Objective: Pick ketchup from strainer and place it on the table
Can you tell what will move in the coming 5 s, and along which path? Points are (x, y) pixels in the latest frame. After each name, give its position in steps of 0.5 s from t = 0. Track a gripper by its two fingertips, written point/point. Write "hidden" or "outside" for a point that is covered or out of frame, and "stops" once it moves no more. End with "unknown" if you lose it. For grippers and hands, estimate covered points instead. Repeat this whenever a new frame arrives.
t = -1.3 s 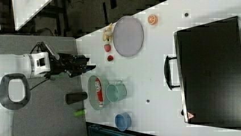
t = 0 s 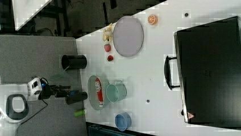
red ketchup bottle: (99, 92) (99, 92) (99, 92) (99, 92) (99, 92) (96, 94) (89, 95) (80, 91) (85, 85) (107, 76) (127, 69)
black robot gripper: (79, 92)/(71, 88) (78, 95)/(72, 92) (82, 95)/(78, 93) (90, 93)/(87, 92) (99, 91)/(95, 90) (99, 94)/(95, 93) (93, 95)/(88, 94) (84, 90)/(78, 89) (90, 84)/(84, 83) (112, 76)/(107, 75) (133, 69)/(128, 68)

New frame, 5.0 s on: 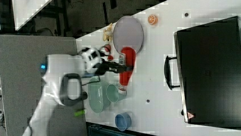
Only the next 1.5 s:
red ketchup bottle: (127, 68) (134, 73) (140, 77) (142, 81)
black robot gripper: (133, 69)/(128, 67) (140, 73)/(135, 72) (145, 77)/(139, 75) (145, 76)/(137, 74)

